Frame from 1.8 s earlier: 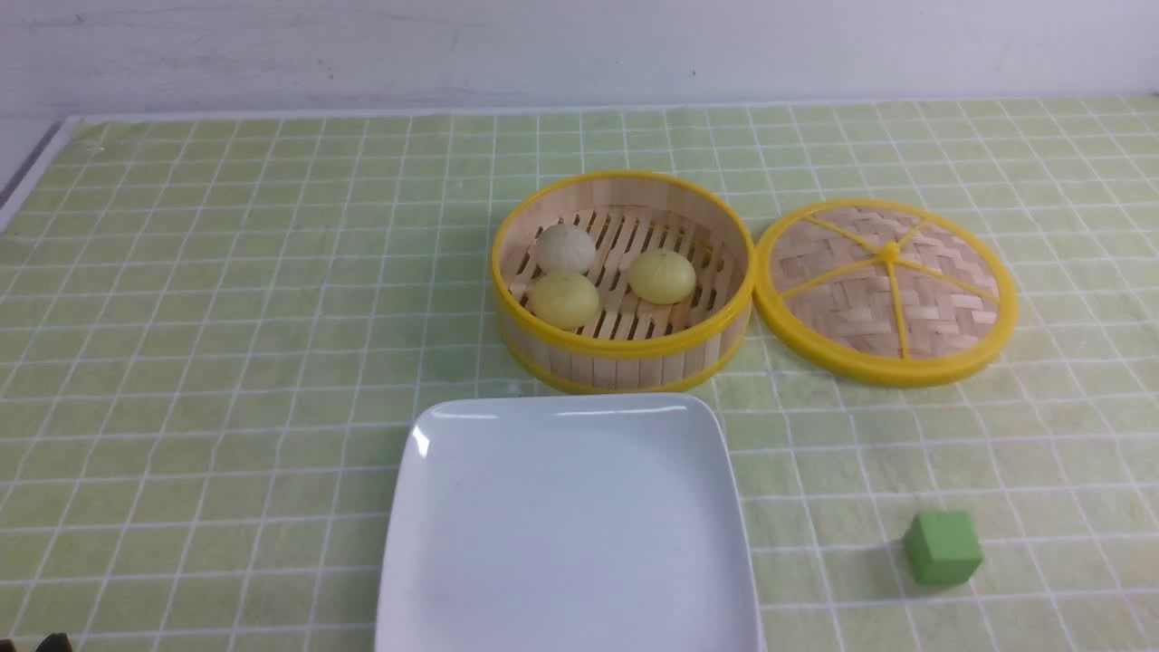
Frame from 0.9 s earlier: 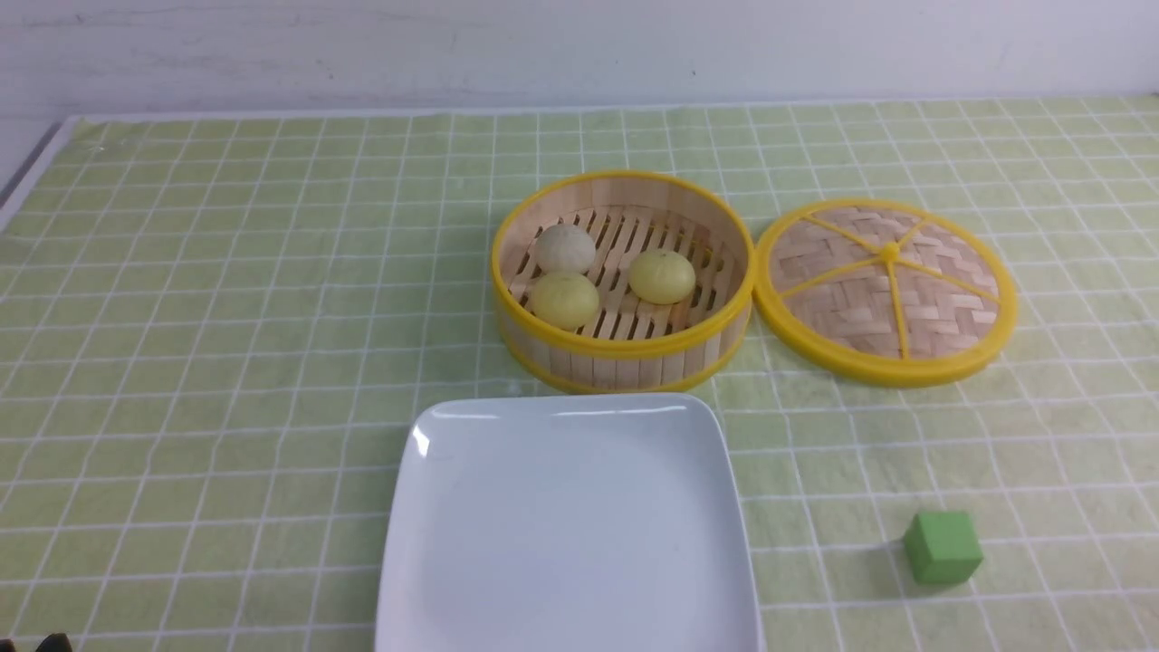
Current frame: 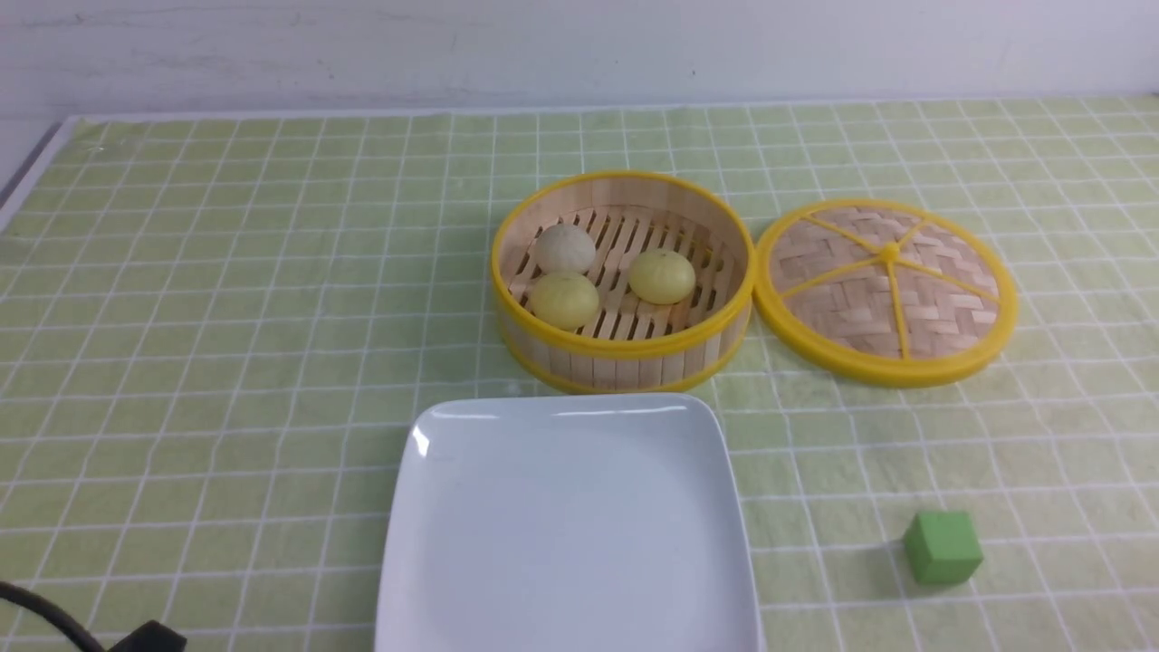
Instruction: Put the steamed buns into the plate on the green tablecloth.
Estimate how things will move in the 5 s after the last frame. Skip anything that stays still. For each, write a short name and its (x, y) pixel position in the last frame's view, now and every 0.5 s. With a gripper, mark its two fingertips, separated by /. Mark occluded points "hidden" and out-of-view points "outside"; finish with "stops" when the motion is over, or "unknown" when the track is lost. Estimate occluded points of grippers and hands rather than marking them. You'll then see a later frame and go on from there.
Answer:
yellow steamed bun: (663, 277) (663, 277) (663, 277) (663, 277) (663, 277) (685, 268) (692, 327) (639, 472) (625, 478) stops
robot's left gripper: outside/(155, 644) (110, 609)/(117, 587) (127, 639)/(127, 638) (224, 601)/(233, 598) (211, 584)/(257, 564) (211, 578)/(258, 558) (208, 558)/(255, 537) (209, 556)/(256, 535) (210, 559)/(256, 538) (278, 430)/(278, 430) (513, 306)/(530, 302)
robot's right gripper: outside outside outside (863, 375)/(882, 373) (648, 261)/(682, 252) (654, 269)/(670, 263) (729, 214)/(732, 213) (606, 459)/(629, 446) (718, 284)/(749, 269) (1028, 395)/(1028, 395) (1104, 462)/(1106, 461)

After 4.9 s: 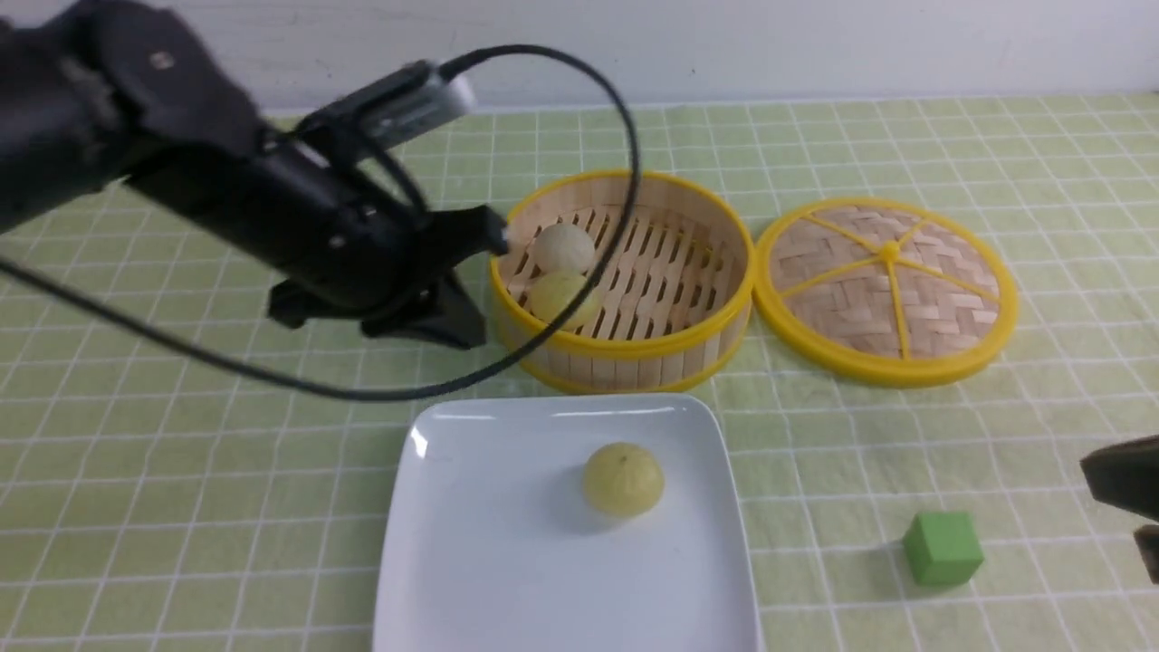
yellow steamed bun: (563, 301) (562, 260) (560, 219) (545, 301) (521, 465) (516, 507) (516, 504) (516, 503) (516, 503) (516, 503) hidden
white steamed bun: (565, 250) (565, 250) (565, 250) hidden hidden (565, 250) (565, 250) (565, 250) (543, 369) (516, 519) (538, 613)
robot's left gripper: (462, 337)/(466, 336) (538, 257)/(595, 261) (569, 285)/(574, 285) (499, 218)/(503, 218) (498, 468)/(544, 470) (490, 174)/(495, 172) (540, 230)/(566, 222) (559, 252)/(583, 246) (547, 47)/(552, 46) (472, 404)/(477, 404) (524, 595)/(546, 599)
robot's right gripper: (1089, 476)/(1091, 475) (1110, 452)/(1113, 450) (1113, 449)/(1118, 446) (1111, 452)/(1119, 448) (1110, 454)/(1120, 448) (1108, 455)/(1121, 448) (1103, 453)/(1119, 444) (1099, 448)/(1117, 439) (1096, 448)/(1115, 437) (1094, 455)/(1107, 448) (1122, 447)/(1122, 447)

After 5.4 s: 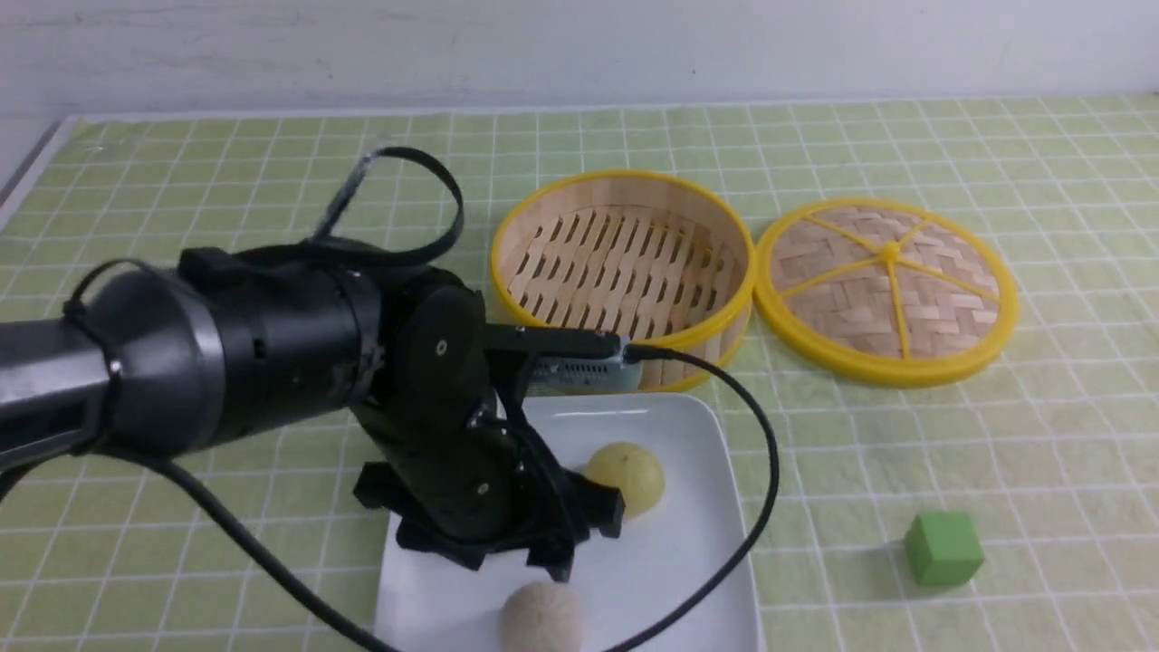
robot's left gripper: (490, 560)/(567, 572) (505, 514)/(511, 515) (507, 512)/(507, 512) (501, 492)/(503, 492) (477, 456)/(479, 456) (244, 377)/(247, 378) (348, 458)/(351, 460) (343, 525)/(348, 527) (83, 577)/(91, 578) outside outside

